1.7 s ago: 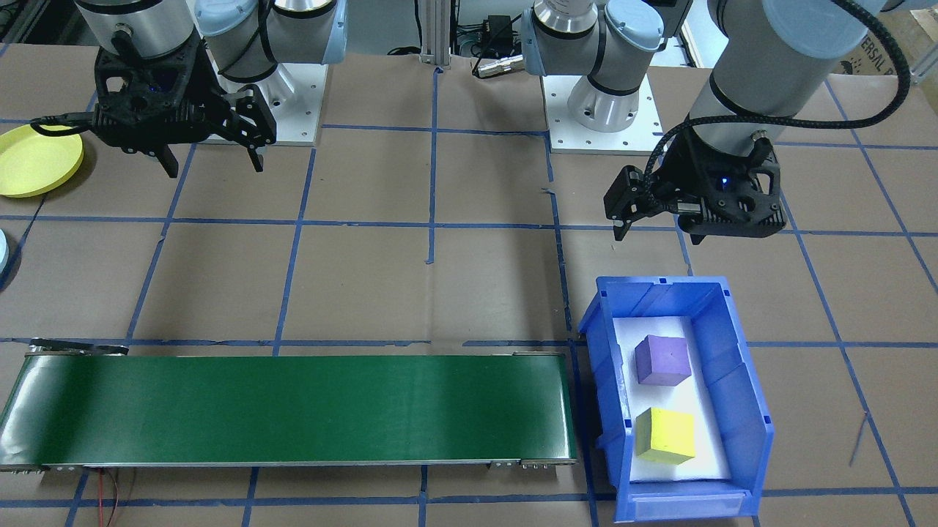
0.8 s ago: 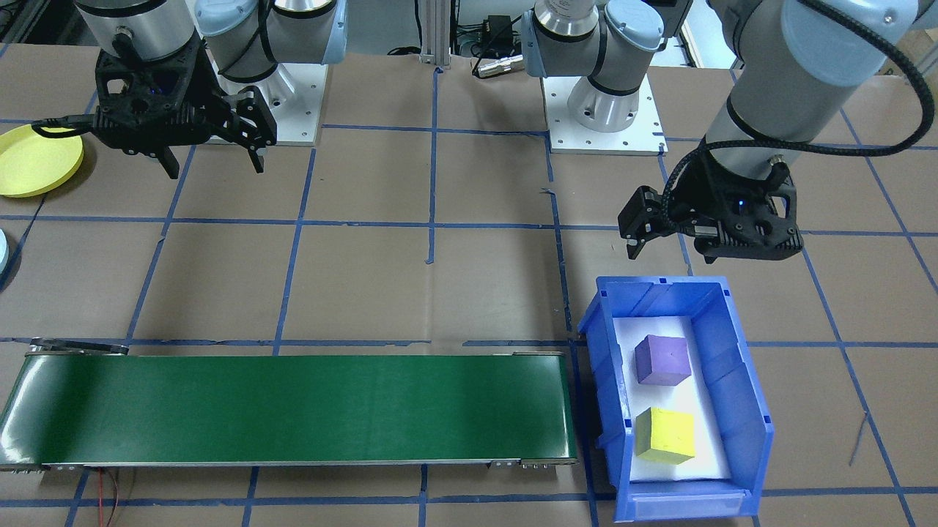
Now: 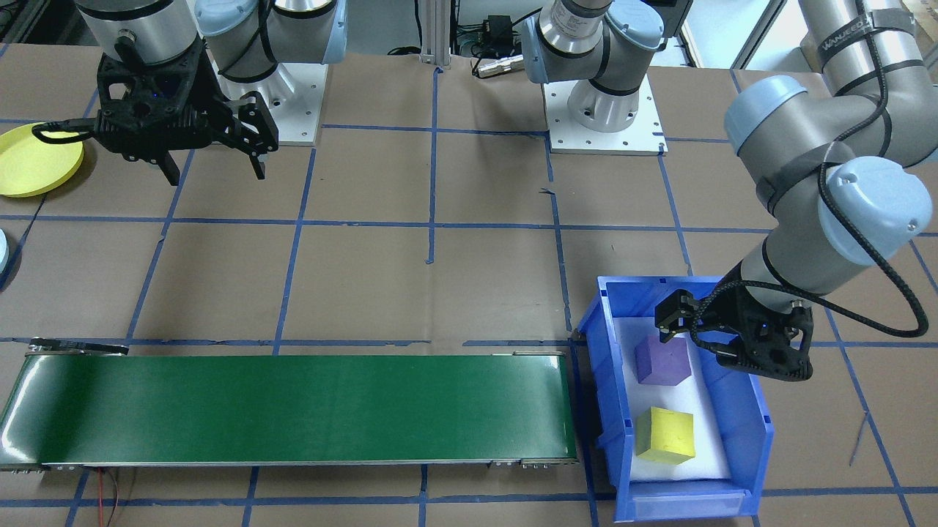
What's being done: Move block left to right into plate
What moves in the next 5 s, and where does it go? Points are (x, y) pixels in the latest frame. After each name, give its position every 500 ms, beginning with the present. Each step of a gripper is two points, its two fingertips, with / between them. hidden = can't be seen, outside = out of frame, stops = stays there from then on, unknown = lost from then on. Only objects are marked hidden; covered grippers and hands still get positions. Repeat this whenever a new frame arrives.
purple block: (663, 360) (663, 360) (666, 367) (672, 379) (623, 379) (571, 379) (531, 383) (505, 391) (482, 389) (458, 390) (435, 391)
left gripper: (174, 184)/(261, 179) (174, 186)/(261, 179) (174, 186)/(261, 179) (174, 186)/(261, 179) (174, 186)/(261, 180) (174, 187)/(261, 181) (175, 187)/(261, 181) (176, 187)/(262, 181) (176, 187)/(262, 181) (161, 204)/(247, 197) (146, 222)/(231, 213)
right gripper: (663, 341)/(724, 356) (644, 344)/(700, 360) (643, 352)/(694, 369) (652, 363)/(700, 380) (601, 362)/(650, 376) (547, 362)/(597, 371) (508, 365)/(560, 372) (497, 375)/(552, 381) (603, 392)/(671, 402) (620, 402)/(684, 416) (633, 413)/(693, 430)

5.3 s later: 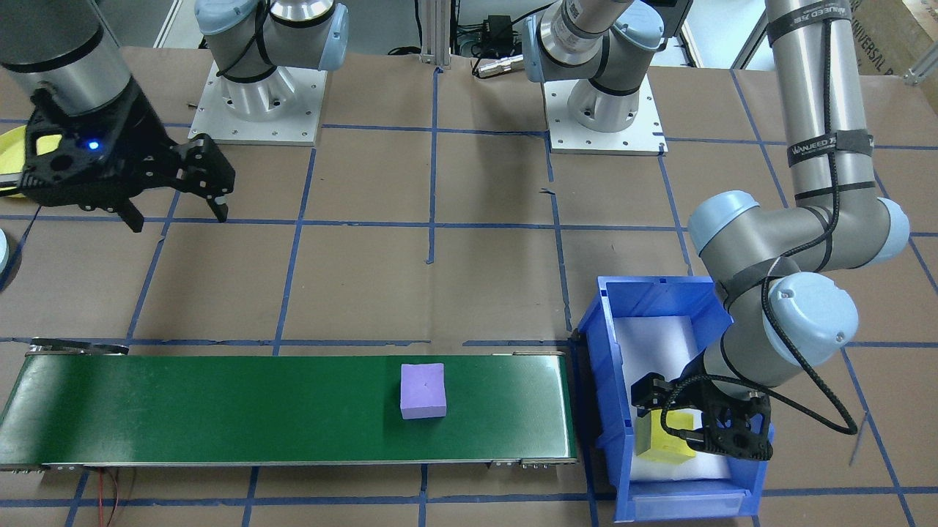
purple block: (422, 391) (397, 391) (373, 391) (349, 392) (324, 392) (300, 392) (274, 392) (247, 392) (223, 392) (199, 392) (176, 393)
yellow block: (665, 436) (674, 442) (664, 437) (615, 413) (567, 400) (518, 406) (492, 408) (473, 410) (450, 410) (426, 410) (402, 410)
left gripper: (138, 231)/(223, 221) (101, 286)/(189, 276) (68, 332)/(157, 323) (44, 361)/(126, 355) (31, 378)/(109, 374) (37, 375)/(113, 372) (44, 385)/(118, 381) (51, 398)/(123, 394) (66, 403)/(136, 399) (84, 406)/(151, 401) (95, 407)/(159, 403)
right gripper: (640, 419)/(698, 438) (651, 425)/(705, 443) (642, 420)/(693, 435) (593, 394)/(646, 401) (550, 379)/(604, 383) (515, 384)/(571, 390) (546, 332)/(612, 337) (601, 259)/(678, 261) (612, 240)/(691, 242) stops

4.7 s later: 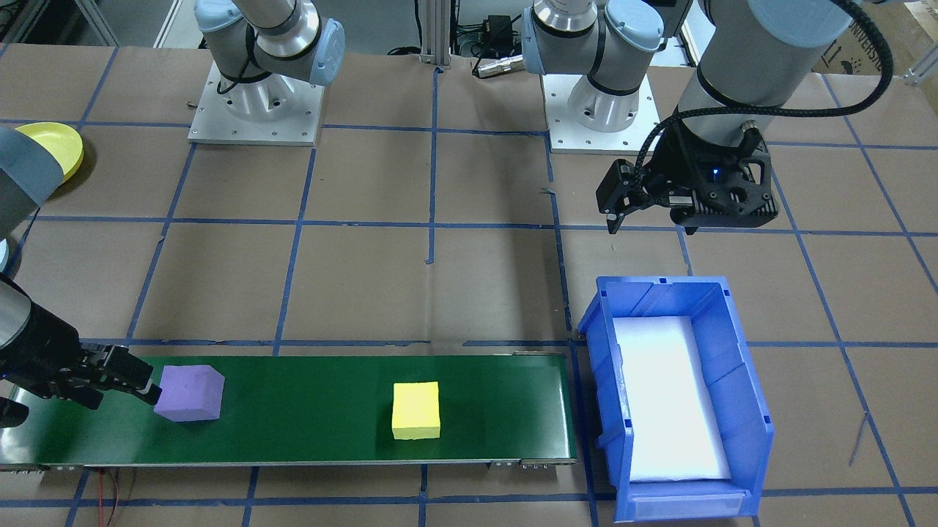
purple block: (189, 392) (166, 393) (143, 394) hidden hidden hidden hidden hidden hidden hidden hidden
yellow block: (416, 410) (392, 410) (367, 410) (344, 410) (320, 411) (297, 411) (275, 411) (251, 411) (226, 411) (202, 411) (177, 411)
left gripper: (91, 407)/(157, 403) (97, 406)/(161, 403) (104, 406)/(165, 403) outside outside outside outside outside outside (33, 349)/(100, 342) (85, 398)/(152, 391)

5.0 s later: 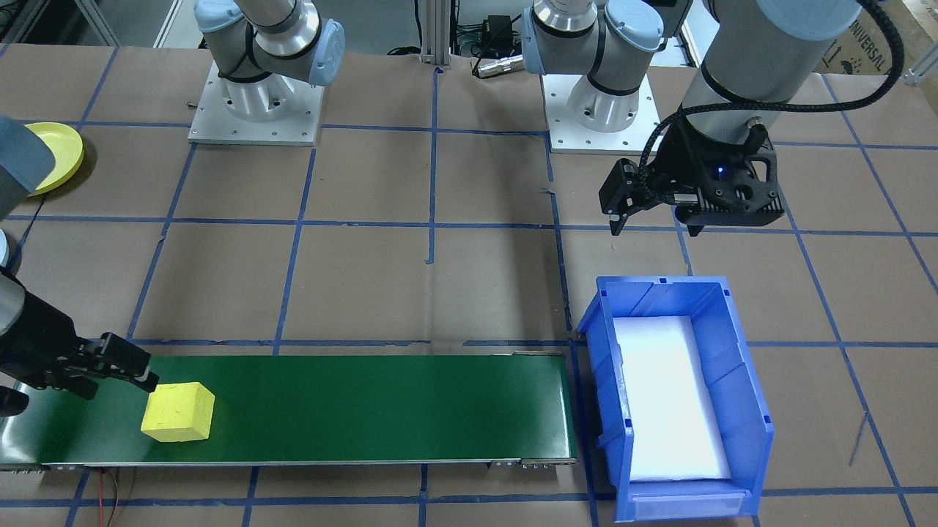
yellow block: (177, 411) (148, 412) (119, 413) (81, 368) (35, 280) (6, 213) (15, 193) (25, 174) (32, 160) stops
left gripper: (85, 398)/(152, 391) (79, 403)/(144, 400) (73, 409)/(136, 408) (54, 367)/(105, 369) (23, 281)/(52, 281) (0, 220)/(15, 220) outside outside outside outside (34, 155)/(90, 165)

